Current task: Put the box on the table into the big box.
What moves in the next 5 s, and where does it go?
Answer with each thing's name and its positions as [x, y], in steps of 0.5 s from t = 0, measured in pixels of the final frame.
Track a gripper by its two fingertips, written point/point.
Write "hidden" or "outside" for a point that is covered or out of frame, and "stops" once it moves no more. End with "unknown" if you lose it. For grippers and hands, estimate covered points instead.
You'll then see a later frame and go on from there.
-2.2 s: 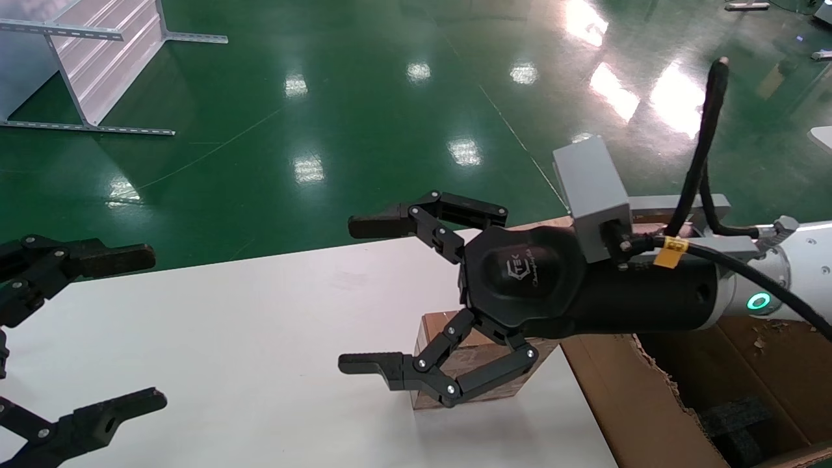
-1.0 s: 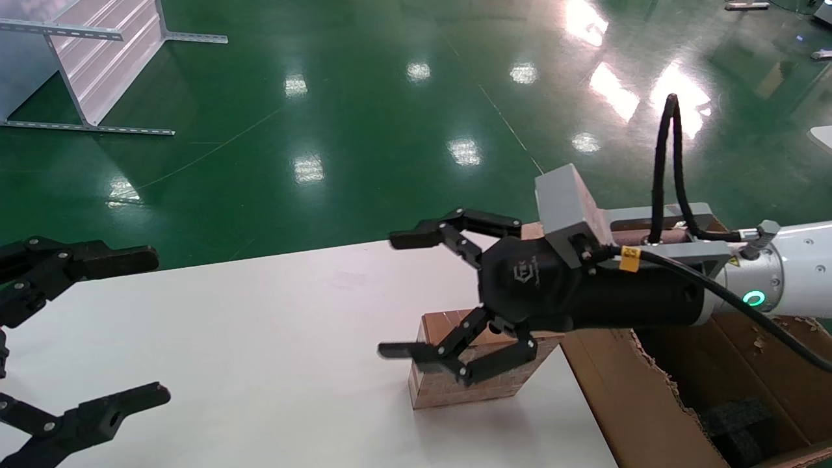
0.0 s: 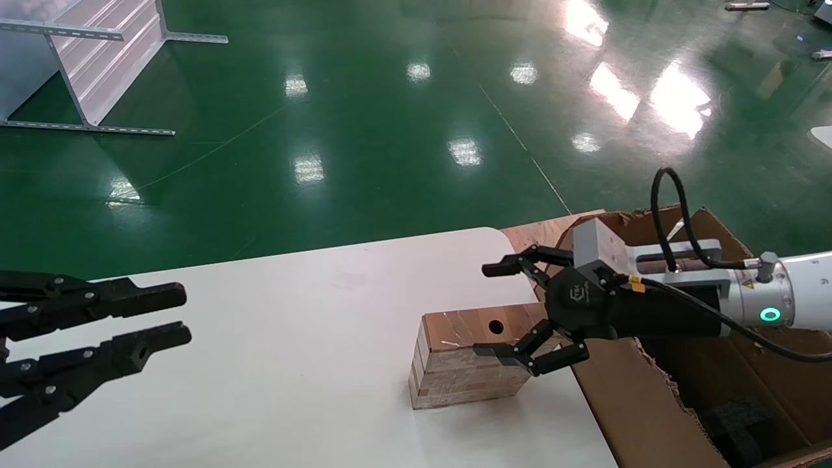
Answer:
small brown cardboard box with a round hole: [478, 355] [478, 355] [478, 355] [478, 355] [478, 355] [478, 355] [478, 355] [479, 355] [477, 351] [495, 297] [613, 137]
robot's left gripper: [102, 341]/[99, 299] [104, 324]/[103, 314] [104, 322]/[104, 316] [104, 322]/[104, 316] [104, 322]/[104, 316] [104, 322]/[103, 316] [104, 327]/[103, 311] [99, 349]/[96, 293] [83, 379]/[79, 274] [73, 392]/[69, 267] [72, 393]/[69, 267]
robot's right gripper: [473, 342]/[480, 280] [479, 349]/[485, 290] [480, 363]/[484, 304] [482, 369]/[485, 310] [484, 366]/[487, 308] [484, 365]/[487, 307] [484, 365]/[487, 307] [482, 362]/[485, 311] [477, 352]/[479, 320] [483, 284]/[486, 258] [637, 115]/[651, 91]

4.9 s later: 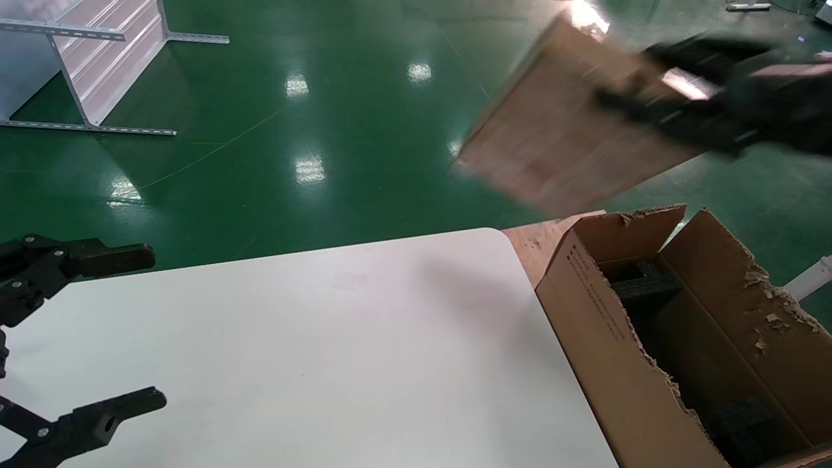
small brown cardboard box with a round hole: [585, 122] [723, 198] [723, 278] [738, 309] [743, 325] [740, 332] [734, 335] [730, 340] [727, 346] [721, 344] [707, 348]
robot's right gripper: [596, 131]/[608, 106] [728, 162]/[745, 144] [740, 234]/[757, 224] [758, 270]/[777, 262] [774, 281]/[795, 276] [762, 297]/[782, 293] [753, 303]/[774, 300] [743, 313]/[764, 310] [737, 327]/[757, 325] [734, 332]/[759, 329] [731, 333]/[769, 329]

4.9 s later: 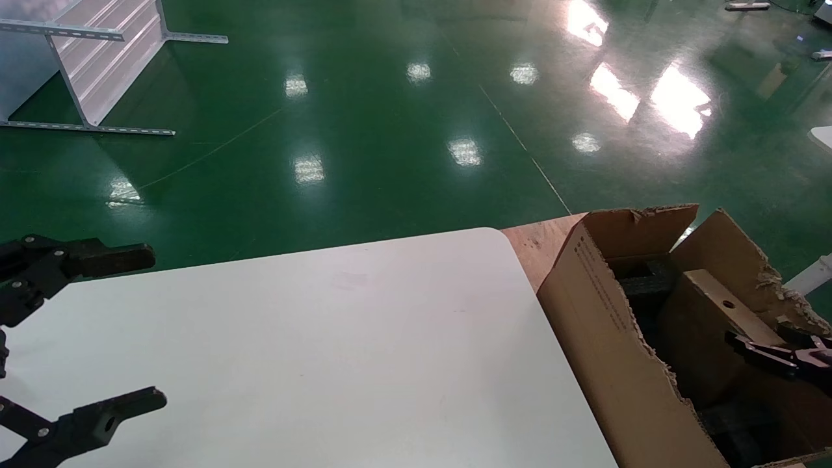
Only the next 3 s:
small brown cardboard box with a round hole: [712, 341] [693, 372] stops
robot's right gripper: [732, 333]/[767, 329] [721, 310]/[765, 302] [704, 240]/[749, 226] [691, 220]/[734, 204] [615, 188]/[650, 164] [529, 180]/[555, 142] [438, 220]/[456, 159]

